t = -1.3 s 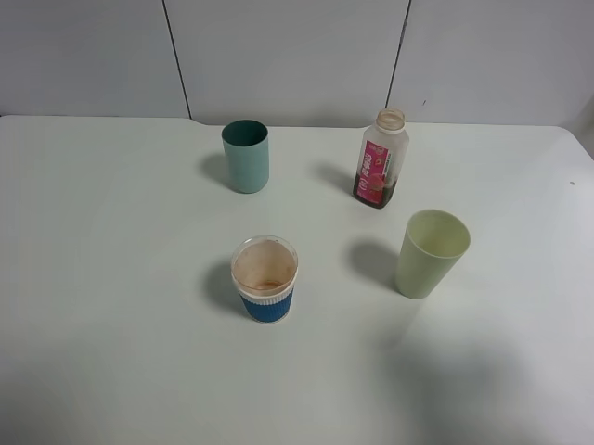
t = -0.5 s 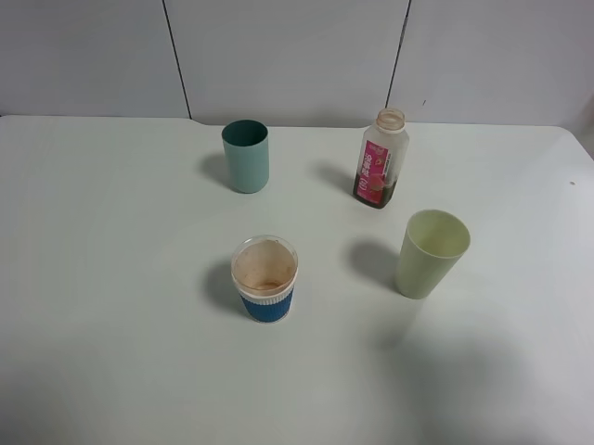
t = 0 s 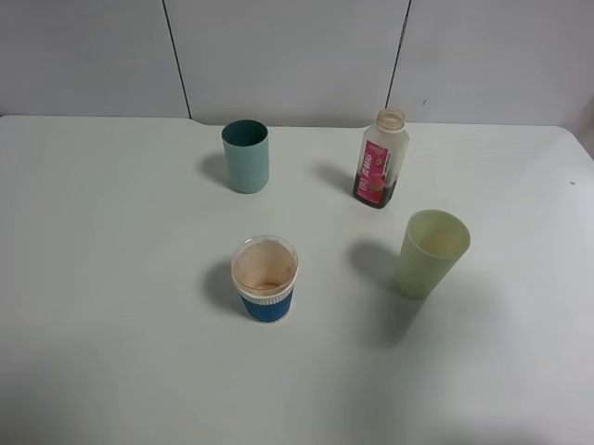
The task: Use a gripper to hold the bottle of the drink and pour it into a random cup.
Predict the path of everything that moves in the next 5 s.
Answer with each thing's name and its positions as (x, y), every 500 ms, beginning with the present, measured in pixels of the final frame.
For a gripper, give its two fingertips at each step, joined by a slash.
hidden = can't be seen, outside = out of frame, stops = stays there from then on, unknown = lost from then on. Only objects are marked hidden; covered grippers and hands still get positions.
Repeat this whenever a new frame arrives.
clear drink bottle with pink label: (381, 160) (381, 160) (381, 160) (381, 160) (381, 160) (381, 160) (377, 159) (366, 153) stops
black robot gripper: outside outside outside (510, 165)/(492, 142) (483, 184)/(459, 165) (455, 200)/(426, 186) (422, 194)/(394, 182) (393, 195)/(370, 179) (374, 199)/(351, 184) (357, 196)/(342, 181) (357, 195)/(340, 179)

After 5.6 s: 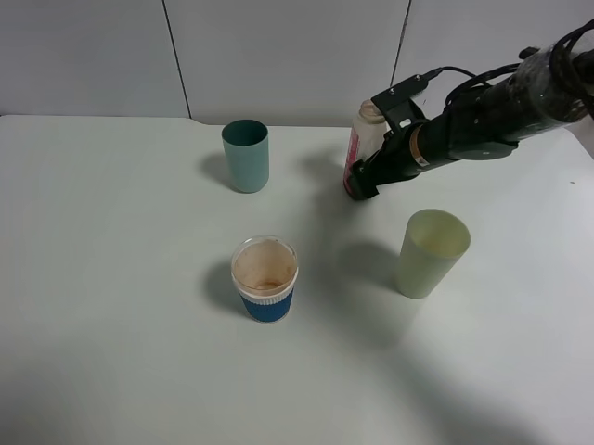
clear drink bottle with pink label: (365, 151) (362, 148) (365, 146) (364, 147) (361, 144) (368, 120) (375, 96) (329, 104) (289, 116) (281, 125) (282, 136)
black robot gripper: (365, 193)/(354, 172) (373, 193)/(360, 170) (356, 195)/(336, 179) (354, 191)/(341, 174) (346, 172)/(364, 157) (350, 150)/(370, 135) (355, 129)/(377, 113) (313, 145)/(334, 127) (287, 154)/(307, 131) (285, 154)/(305, 127) (286, 163)/(305, 130)

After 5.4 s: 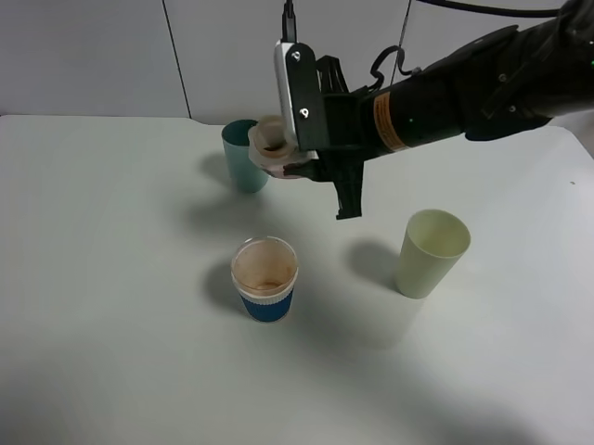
clear drink bottle with pink label: (283, 145) (285, 144) (283, 147) (281, 151) (279, 153) stops
black robot gripper: (287, 171)/(304, 133) (293, 168)/(304, 128) (297, 167)/(299, 125) (300, 166)/(291, 124) (302, 164)/(284, 124) (302, 162)/(280, 124) (302, 161)/(278, 126) (304, 160)/(273, 129) (306, 159)/(270, 131) (307, 157)/(269, 133) (308, 154)/(268, 133)

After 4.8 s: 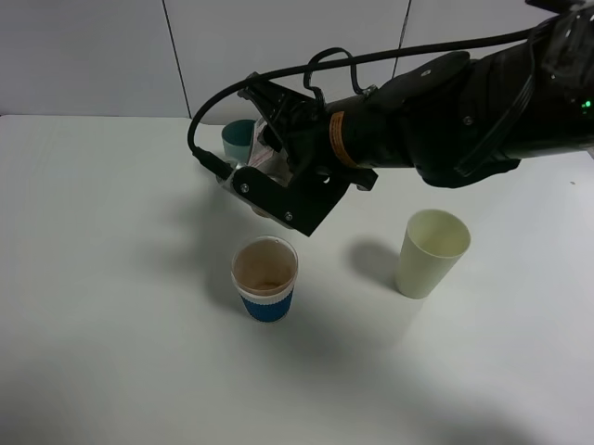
clear drink bottle with pink label: (278, 158) (280, 155) (278, 154) (273, 154) (269, 154) (267, 154) (267, 153) (267, 152) (267, 152) (265, 147) (265, 147)
black robot gripper: (307, 156)/(267, 133) (309, 151)/(268, 132) (307, 150)/(265, 132) (303, 151)/(261, 132) (299, 151)/(257, 133) (296, 152)/(255, 133) (297, 151)/(255, 132) (297, 150)/(254, 132) (297, 150)/(254, 132) (294, 146)/(250, 133) (294, 146)/(249, 134)

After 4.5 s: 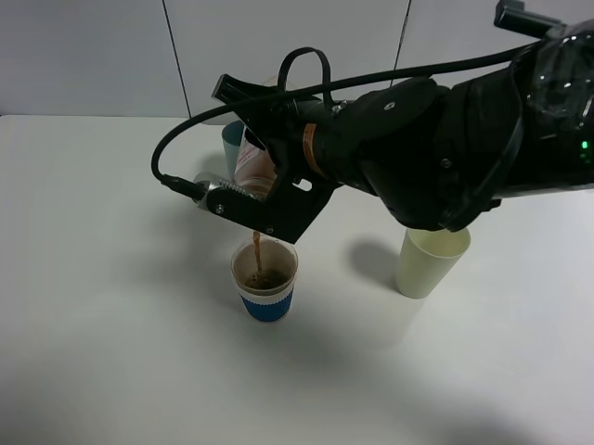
clear drink bottle with pink label: (265, 147) (265, 147) (265, 146) (265, 146) (265, 146) (265, 146) (262, 139) (282, 105) (347, 57) (395, 73) (401, 108)
black robot gripper: (294, 146)/(250, 133) (294, 146)/(249, 133) (294, 146)/(248, 134) (293, 144)/(246, 137) (294, 144)/(247, 138) (294, 144)/(247, 138) (292, 144)/(251, 124) (303, 129)/(291, 95) (339, 103)/(365, 72) (362, 115)/(390, 92) (374, 132)/(399, 122)

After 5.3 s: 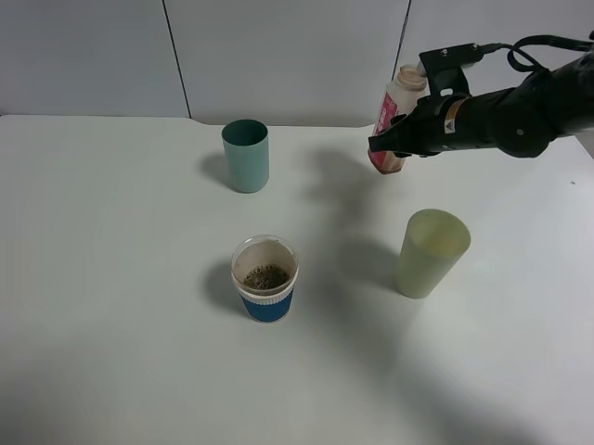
clear drink bottle with pink label: (396, 121) (387, 137) (387, 146) stops
black robot gripper: (369, 144)/(394, 131) (360, 159)/(385, 146) (361, 170)/(384, 155) (363, 168)/(386, 154) (363, 169)/(385, 153) (368, 175)/(368, 162) (383, 147)/(374, 131) (445, 80)/(429, 63) (501, 28)/(478, 11) outside outside

